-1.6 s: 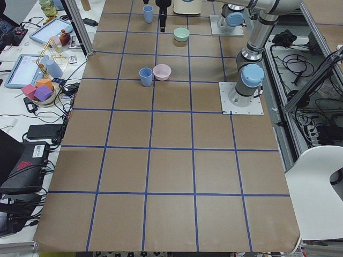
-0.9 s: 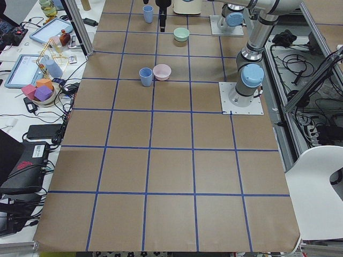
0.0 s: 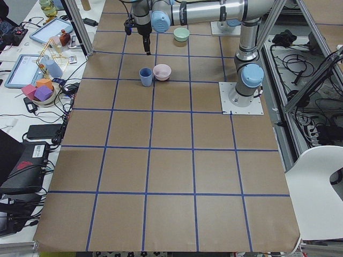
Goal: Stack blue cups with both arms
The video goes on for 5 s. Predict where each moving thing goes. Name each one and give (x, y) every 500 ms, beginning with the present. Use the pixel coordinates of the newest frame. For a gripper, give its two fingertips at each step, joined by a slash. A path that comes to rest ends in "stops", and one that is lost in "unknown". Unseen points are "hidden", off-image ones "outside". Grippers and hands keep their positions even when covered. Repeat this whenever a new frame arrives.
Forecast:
blue cup: (146, 77) (145, 75) (144, 72) (142, 69) (138, 57) (133, 46) stops
robot's left gripper: (149, 55)/(149, 44) (148, 70)/(148, 60) (147, 73)/(147, 68) (142, 61)/(142, 60) (132, 39)/(132, 38) (134, 40)/(134, 39) (132, 39)/(132, 32) (136, 23)/(139, 13) (156, 22)/(158, 12) (160, 29)/(161, 19) (156, 34)/(159, 24)
robot's right gripper: outside outside outside outside outside outside outside outside outside (149, 5)/outside (150, 9)/(150, 5)

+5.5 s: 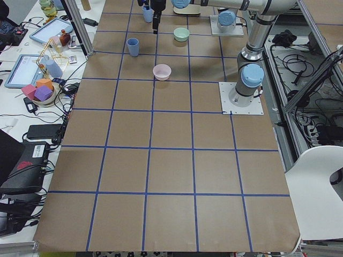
blue cup: (148, 14) (145, 11) (137, 14) (132, 18) (132, 25) (131, 32) (132, 37) (132, 38) stops
robot's right gripper: (149, 9)/(149, 8) (146, 4)/(147, 4) (139, 5)/(139, 4) (132, 17)/(132, 16) (133, 25)/(133, 25) (133, 29)/(133, 29) (133, 32)/(134, 31) (134, 32)/(134, 32) (134, 33)/(134, 33) (130, 26)/(132, 20) (138, 3)/outside

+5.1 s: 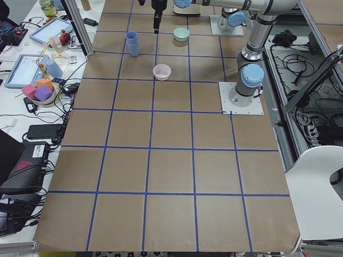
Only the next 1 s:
robot's right gripper: (140, 1)/outside outside outside

